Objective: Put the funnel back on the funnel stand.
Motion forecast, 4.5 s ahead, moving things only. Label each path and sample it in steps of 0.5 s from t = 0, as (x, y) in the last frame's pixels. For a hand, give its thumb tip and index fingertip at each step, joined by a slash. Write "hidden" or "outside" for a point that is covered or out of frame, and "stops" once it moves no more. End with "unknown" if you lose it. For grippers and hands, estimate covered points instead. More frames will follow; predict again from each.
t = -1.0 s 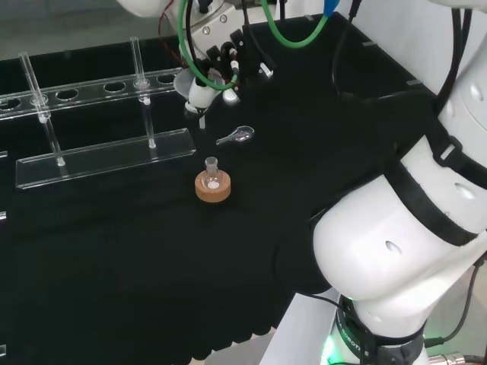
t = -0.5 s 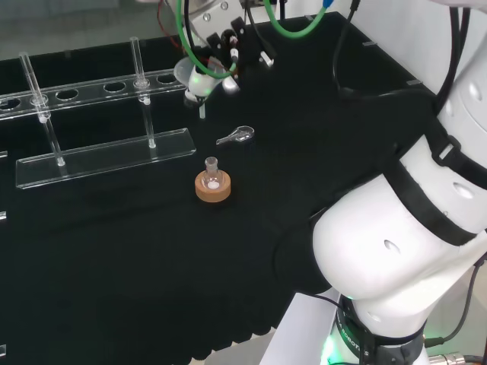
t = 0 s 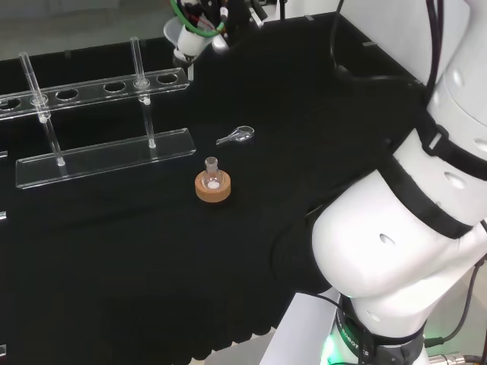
translucent plastic funnel: (186, 44) (179, 34) (176, 31) (174, 32) (169, 39) (169, 46) (168, 55) (169, 66) (166, 74) (166, 74)
five-fingered robot hand: (180, 63)/(185, 25) (173, 51)/(179, 14) (170, 47)/(176, 11) (168, 48)/(174, 12) (162, 53)/(169, 18) (163, 59)/(169, 24) (163, 69)/(168, 33) (163, 79)/(167, 41) (154, 79)/(159, 36) (151, 78)/(158, 32)

